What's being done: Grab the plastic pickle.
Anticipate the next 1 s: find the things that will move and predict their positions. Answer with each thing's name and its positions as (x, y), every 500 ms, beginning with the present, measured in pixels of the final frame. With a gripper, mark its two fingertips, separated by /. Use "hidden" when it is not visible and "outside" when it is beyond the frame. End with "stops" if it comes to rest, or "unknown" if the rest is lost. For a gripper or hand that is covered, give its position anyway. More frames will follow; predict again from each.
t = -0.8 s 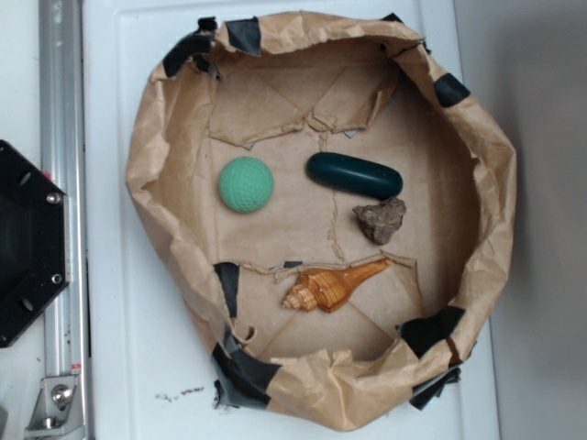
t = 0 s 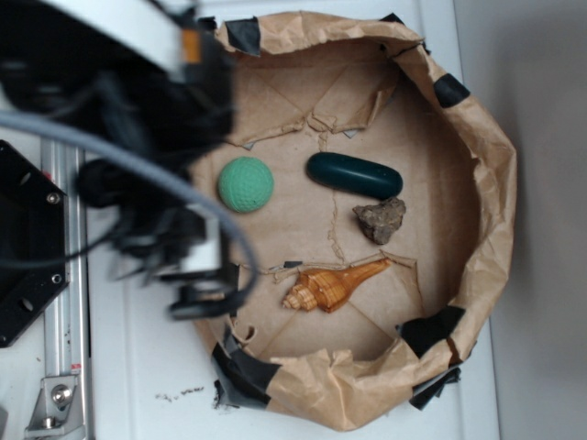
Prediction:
black robot gripper: (171, 147)/(158, 225) (308, 141)/(292, 205) (347, 146)/(331, 201)

